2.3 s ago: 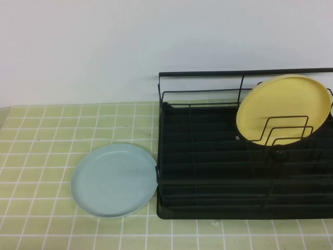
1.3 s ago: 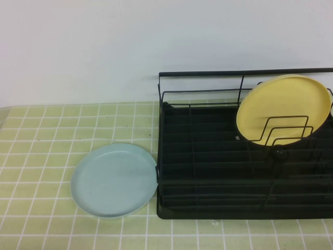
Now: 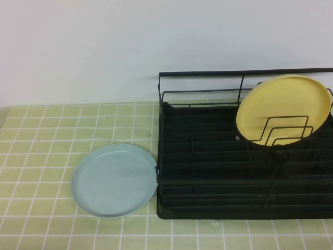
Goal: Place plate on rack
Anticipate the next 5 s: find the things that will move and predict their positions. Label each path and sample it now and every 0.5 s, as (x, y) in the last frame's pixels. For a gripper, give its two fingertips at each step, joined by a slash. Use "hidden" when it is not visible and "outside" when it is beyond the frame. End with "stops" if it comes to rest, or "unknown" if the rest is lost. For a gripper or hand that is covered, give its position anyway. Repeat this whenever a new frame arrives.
left gripper: outside outside outside outside outside outside outside outside (55, 149)/(57, 160) (76, 148)/(81, 163) (84, 153)/(88, 175)

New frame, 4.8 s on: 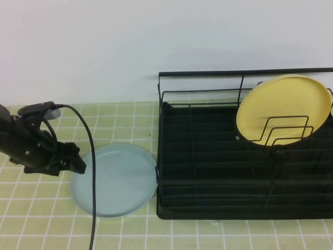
light blue plate: (114, 180) (114, 180) (114, 183) (107, 180) (84, 127) (192, 81) (291, 103) (312, 105) (324, 49) (327, 41) (319, 80)
left gripper: (79, 151)/(84, 171) (90, 157)/(92, 180) (93, 163)/(83, 183) (82, 155)/(68, 173) (45, 104)/(40, 117) (131, 64)/(126, 74) (221, 71)/(215, 87) (256, 73)/(237, 95) (257, 49)/(229, 84) (177, 56)/(169, 97) (73, 91)/(92, 130)

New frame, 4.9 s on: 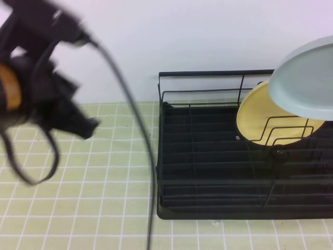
light blue plate: (321, 79) (311, 85) (303, 93) (298, 107) (290, 119) stops
left gripper: (78, 86)/(96, 127) (51, 107)/(77, 145) (30, 124)/(62, 160) (31, 123)/(64, 157) (39, 118)/(69, 153) (49, 107)/(72, 151) (22, 95)/(34, 179) outside outside outside outside
right gripper: outside outside (310, 73)/(310, 63) (305, 86)/(307, 73) (305, 88)/(307, 65) (308, 54)/(314, 30) outside outside outside outside outside

